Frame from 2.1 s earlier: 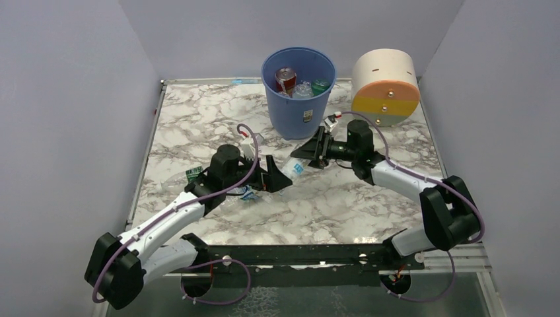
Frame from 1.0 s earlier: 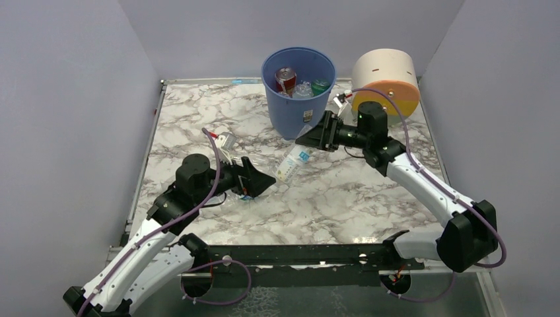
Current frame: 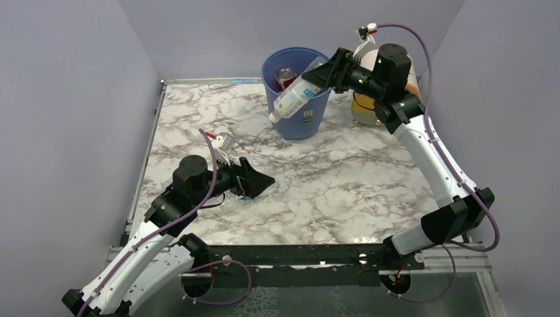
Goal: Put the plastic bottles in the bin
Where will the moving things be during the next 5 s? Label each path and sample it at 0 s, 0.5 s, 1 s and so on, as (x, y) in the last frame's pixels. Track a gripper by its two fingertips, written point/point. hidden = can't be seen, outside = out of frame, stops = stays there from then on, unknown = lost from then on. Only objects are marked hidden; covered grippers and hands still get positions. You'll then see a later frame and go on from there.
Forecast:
clear bottle with white label: (297, 91) (309, 71) (310, 65) (309, 68) (303, 68) (302, 68) (299, 75) stops
robot's left gripper: (257, 173)/(274, 180) (257, 174)/(274, 180) (257, 174)/(274, 179) (258, 175)/(275, 180) (257, 176)/(276, 178) (256, 176)/(275, 179) (254, 179)/(274, 181) (245, 181)/(268, 182) (239, 183)/(263, 183) (237, 184)/(261, 185) (244, 190)/(268, 190)
robot's right gripper: (304, 75)/(314, 76) (323, 46)/(333, 48) (318, 48)/(329, 50) (316, 52)/(328, 55) (314, 60)/(328, 64) (307, 56)/(322, 60) (305, 50)/(320, 54) (319, 73)/(334, 74) (317, 113)/(330, 116) (317, 130)/(330, 131) (317, 149)/(329, 150)

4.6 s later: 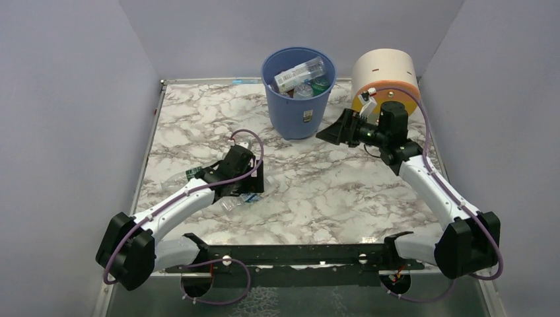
clear bottle with blue label: (245, 198) (253, 199) (262, 196) (271, 190) (277, 187) (284, 184) (294, 182) (302, 181) stops
robot's left gripper: (238, 186)/(262, 187) (246, 191)/(270, 191) (255, 199)/(278, 201) (259, 205)/(281, 207) (263, 205)/(282, 207) (275, 194)/(293, 196) (287, 194)/(303, 197) (293, 192)/(308, 196) (295, 192)/(309, 196) (294, 191)/(309, 195) (290, 189)/(309, 195)
robot's right gripper: (317, 135)/(329, 137) (318, 151)/(330, 152) (318, 158)/(330, 159) (317, 159)/(329, 160) (317, 160)/(329, 162) (315, 161)/(327, 163) (308, 165)/(318, 168) (299, 169)/(309, 172) (295, 173)/(303, 175) (293, 172)/(300, 174) (292, 171)/(299, 172)

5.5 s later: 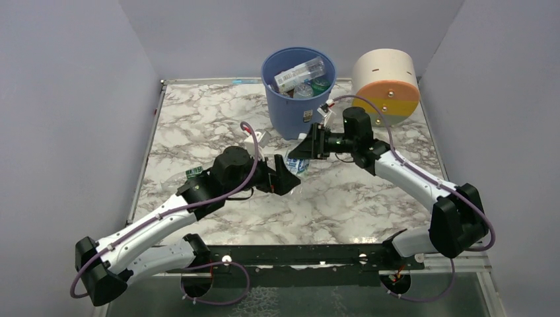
clear bottle with blue label: (297, 165) (294, 130) (291, 96) (289, 65) (291, 51) (295, 51) stops
robot's left gripper: (280, 174)/(300, 181) (267, 171)/(286, 178) (261, 173)/(281, 180) (258, 175)/(279, 181) (257, 174)/(279, 180) (254, 175)/(277, 181) (254, 177)/(276, 182) (253, 173)/(278, 176) (233, 167)/(259, 166) (224, 171)/(250, 169) (220, 183)/(244, 179)
robot's right gripper: (289, 156)/(296, 156) (284, 127)/(292, 126) (281, 84)/(291, 83) (296, 45)/(310, 45) (294, 35)/(308, 35) (294, 30)/(316, 30) (310, 8)/(332, 10) (312, 35)/(331, 37) (325, 66)/(344, 67) (318, 119)/(332, 120) (317, 128)/(330, 128)

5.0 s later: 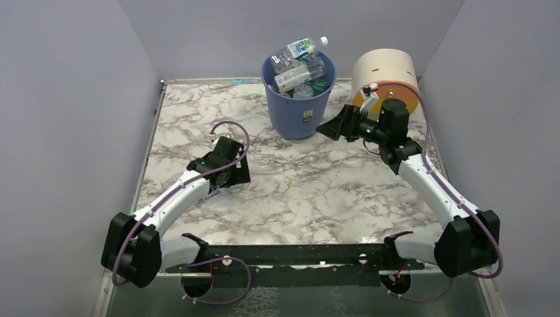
clear unlabelled bottle: (242, 162) (243, 162) (244, 163) (246, 164) (246, 164) (246, 164) (245, 164) (247, 159) (260, 150) (277, 149) (284, 158)
robot's left gripper: (220, 182)/(244, 178) (224, 187)/(248, 184) (235, 183)/(258, 180) (241, 159)/(266, 156) (228, 156)/(251, 152) (229, 159)/(252, 155) (233, 168)/(254, 163) (242, 166)/(257, 162) (258, 153)/(271, 151) (276, 154)/(288, 156) (284, 160)/(296, 162)
robot's right gripper: (317, 128)/(330, 128) (317, 133)/(329, 132) (317, 136)/(329, 135) (317, 139)/(329, 139) (316, 145)/(328, 145) (313, 151)/(325, 150) (292, 175)/(303, 174) (292, 175)/(303, 174) (290, 159)/(302, 158) (287, 145)/(300, 145) (285, 144)/(298, 145)

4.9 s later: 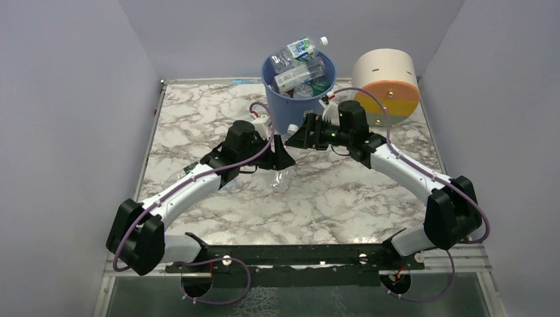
clear unlabelled bottle: (283, 158) (287, 160) (288, 159) (288, 156) (289, 129) (296, 90) (305, 64) (302, 71) (301, 75) stops
robot's left gripper: (283, 159)/(295, 162) (288, 161)/(299, 164) (287, 157)/(303, 162) (282, 149)/(302, 155) (261, 130)/(284, 137) (246, 140)/(271, 145) (244, 144)/(269, 149) (242, 145)/(268, 149) (243, 148)/(269, 152) (238, 153)/(265, 153) (225, 159)/(251, 154)
robot's right gripper: (285, 144)/(298, 144) (285, 145)/(296, 146) (286, 145)/(294, 146) (285, 143)/(293, 144) (282, 123)/(291, 123) (303, 69)/(313, 73) (316, 45)/(324, 51) (311, 47)/(321, 55) (316, 50)/(329, 58) (328, 53)/(342, 59) (327, 74)/(341, 77)

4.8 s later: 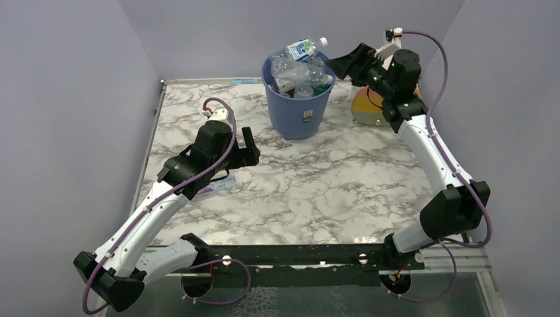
clear bottle with purple label: (213, 186) (213, 186) (213, 186) (213, 186) (213, 186) (215, 189) (220, 192) (233, 186) (245, 168) (261, 157) (273, 151)
robot's left gripper: (231, 155)/(258, 153) (217, 174)/(242, 164) (207, 188)/(225, 168) (203, 194)/(214, 170) (202, 199)/(211, 176) (206, 199)/(214, 178) (213, 198)/(220, 184) (227, 193)/(235, 181) (242, 173)/(248, 160) (263, 166)/(268, 153) (275, 158)/(279, 144)
robot's right gripper: (328, 62)/(342, 67) (322, 100)/(334, 102) (309, 127)/(319, 127) (305, 134)/(314, 134) (304, 139)/(313, 140) (303, 140)/(312, 141) (303, 141)/(311, 142) (302, 147)/(311, 147) (296, 150)/(306, 148) (293, 159)/(304, 152) (287, 160)/(300, 152)

